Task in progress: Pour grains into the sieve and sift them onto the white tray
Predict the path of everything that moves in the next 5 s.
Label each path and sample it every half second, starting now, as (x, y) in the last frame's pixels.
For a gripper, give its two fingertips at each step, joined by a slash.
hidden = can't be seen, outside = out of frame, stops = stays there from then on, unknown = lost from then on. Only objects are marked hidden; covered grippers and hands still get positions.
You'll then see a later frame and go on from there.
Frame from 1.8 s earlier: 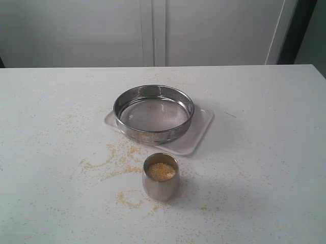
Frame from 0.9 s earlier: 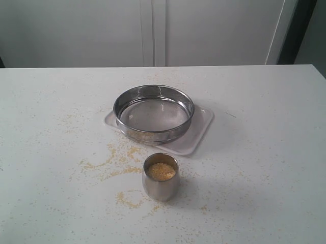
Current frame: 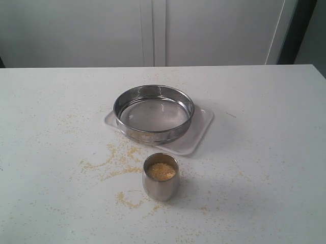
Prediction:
small steel cup: (161, 177) (161, 177) (161, 177) (161, 177) (161, 177) (160, 176) (159, 175) (158, 175) (157, 176) (156, 175) (154, 174)
robot's right gripper: outside outside (280, 112)/(280, 112) (225, 158)/(225, 158) (204, 177)/(209, 170) (191, 190)/(210, 162) (168, 195)/(182, 162) (145, 196)/(157, 159) (141, 198)/(152, 162) (131, 195)/(143, 160) (131, 191)/(143, 159)

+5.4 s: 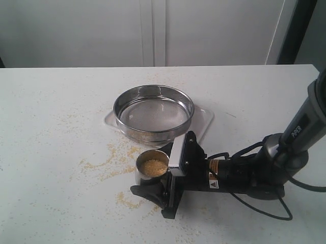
small steel cup: (153, 173) (153, 171) (156, 154) (167, 112) (181, 71) (196, 51) (196, 55) (196, 61) (188, 71) hidden hidden
robot's right gripper: (132, 191)/(144, 160) (132, 190)/(143, 160) (131, 169)/(145, 142) (147, 123)/(168, 100) (158, 79)/(185, 62) (178, 52)/(208, 36) (178, 59)/(206, 41) (178, 74)/(200, 50) (173, 89)/(188, 63) (176, 93)/(183, 64) (175, 92)/(178, 62)

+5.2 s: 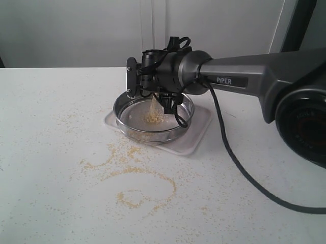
small steel cup: hidden hidden hidden hidden (174, 74) (173, 70) (172, 65) (173, 74) (175, 76) (182, 79) (182, 76)
robot's right gripper: (175, 92)/(178, 63) (177, 89)/(177, 59) (180, 95)/(177, 66) (178, 97)/(171, 69) (181, 86)/(169, 58) (181, 80)/(166, 53) (181, 75)/(163, 49) (183, 84)/(165, 59) (187, 87)/(170, 63) (191, 93)/(177, 66) (192, 89)/(179, 60)

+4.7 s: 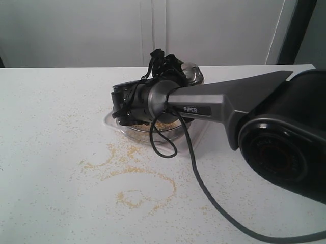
small steel cup: (185, 80) (179, 74) (172, 77) (186, 88) (189, 87) (204, 84) (225, 84) (233, 98) (239, 92) (246, 106) (253, 109)
robot's right gripper: (195, 94)/(182, 66) (189, 89)/(177, 60) (172, 94)/(173, 61) (176, 105)/(191, 77) (171, 105)/(193, 87) (178, 92)/(204, 78) (201, 86)/(230, 76) (212, 108)/(240, 96) (209, 89)/(240, 86) (231, 120)/(255, 100) (228, 110)/(259, 105)

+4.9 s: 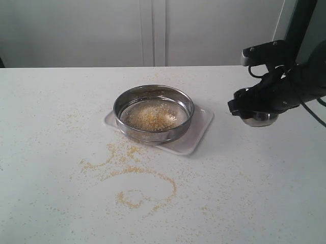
small steel cup: (257, 107) (238, 120) (249, 98) (241, 84) (269, 91) (269, 110) (270, 121) (265, 118) stops
robot's right gripper: (233, 111)/(264, 105) (220, 134)/(239, 110) (225, 101)/(256, 93) (217, 83)/(248, 79) (246, 89)/(279, 89) (241, 106)/(271, 105) (247, 116)/(277, 118) (244, 113)/(274, 115) (241, 119)/(273, 120) (238, 118)/(277, 118) (240, 101)/(281, 101)

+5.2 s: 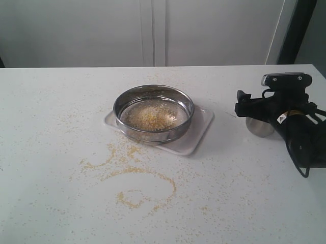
robot's right gripper: (239, 94)/(281, 93) (255, 71)/(277, 69) (273, 64)/(273, 64) (274, 66)/(274, 66) (278, 75)/(278, 75) (293, 92)/(293, 92) (321, 113)/(322, 113) outside stops

